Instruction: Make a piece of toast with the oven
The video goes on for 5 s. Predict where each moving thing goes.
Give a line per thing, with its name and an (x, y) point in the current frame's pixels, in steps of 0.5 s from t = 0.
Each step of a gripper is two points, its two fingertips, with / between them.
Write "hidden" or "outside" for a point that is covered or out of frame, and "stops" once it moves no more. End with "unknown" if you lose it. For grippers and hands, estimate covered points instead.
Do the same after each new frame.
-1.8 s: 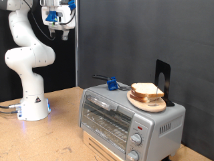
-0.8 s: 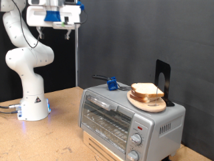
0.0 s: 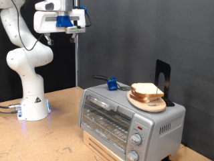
glass toaster oven door: (105, 121) (105, 121) (105, 121) (105, 121) (105, 121) (105, 121) (105, 121) (104, 122) (102, 123) (99, 125) (99, 125)
gripper: (51, 44)/(70, 42) (62, 51)/(79, 46) (68, 62)/(86, 57) (73, 72)/(91, 65) (81, 84)/(99, 77) (83, 87)/(99, 79) (80, 99)/(97, 92) (78, 105)/(95, 97) (71, 106)/(89, 99) (64, 109)/(84, 103) (64, 122)/(85, 116)

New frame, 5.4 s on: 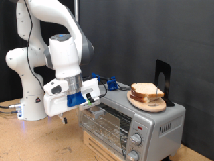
glass toaster oven door: (99, 125) (97, 126) (96, 128) (94, 130) (93, 131) (94, 130) (94, 130) (92, 132) (91, 134) stops
gripper: (66, 122)/(87, 115) (62, 117)/(82, 109) (53, 122)/(74, 116) (51, 124)/(73, 118) (50, 125)/(71, 119) (51, 125)/(72, 118) (52, 124)/(73, 117) (50, 126)/(71, 119) (45, 132)/(67, 125) (44, 136)/(65, 127) (47, 137)/(68, 126)

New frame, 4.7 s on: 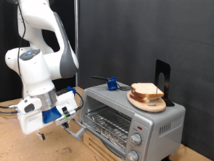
glass toaster oven door: (90, 136) (92, 133) (94, 129) (94, 129) (94, 130) (92, 132) (90, 136) (88, 142) (86, 148) (84, 152) (83, 152)
gripper: (45, 137)/(66, 128) (54, 136)/(72, 124) (58, 134)/(76, 122) (60, 129)/(77, 116) (59, 127)/(76, 113) (53, 132)/(72, 120) (50, 134)/(69, 121) (43, 137)/(63, 125) (34, 159)/(57, 150) outside outside

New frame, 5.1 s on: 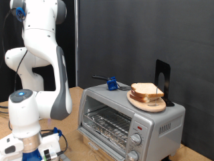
gripper: outside outside/(48, 160) (37, 148)/(55, 132) (36, 126)/(54, 111) (47, 114)/(62, 97) (72, 89)/(80, 71) (83, 68)/(89, 52) (85, 52)/(92, 38) (95, 55)/(97, 47) (100, 52)/(101, 47) (104, 59)/(106, 54)

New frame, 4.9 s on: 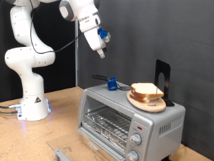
metal spatula with black handle and blue grip block: (113, 84) (113, 84) (113, 84) (113, 84) (113, 84) (113, 83) (114, 82) (115, 78) (113, 75) (102, 76) (88, 76)
gripper: (103, 57)/(105, 52) (106, 69)/(108, 65) (108, 79)/(110, 73) (109, 83)/(110, 78) (110, 85)/(111, 79) (112, 86)/(112, 80) (113, 86)/(113, 81) (114, 82)/(115, 79) (113, 78)/(114, 74) (104, 79)/(106, 75) (84, 81)/(87, 77)

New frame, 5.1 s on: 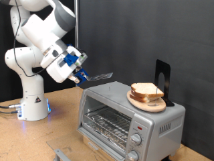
metal spatula with black handle and blue grip block: (84, 76) (85, 77) (88, 78) (96, 79) (102, 78) (104, 79) (106, 81) (110, 82) (114, 83) (121, 84) (126, 85)
slice of white bread: (147, 90) (147, 90) (147, 90) (147, 90) (147, 90) (149, 90) (149, 90) (149, 90) (149, 90) (150, 90) (152, 90)
gripper: (80, 81)/(83, 76) (80, 81)/(83, 77) (84, 81)/(86, 77) (92, 82)/(94, 78) (98, 81)/(100, 78) (100, 82)/(102, 78) (102, 84)/(105, 80) (105, 86)/(107, 82) (110, 86)/(112, 82) (118, 87)/(120, 83) (125, 87)/(127, 83)

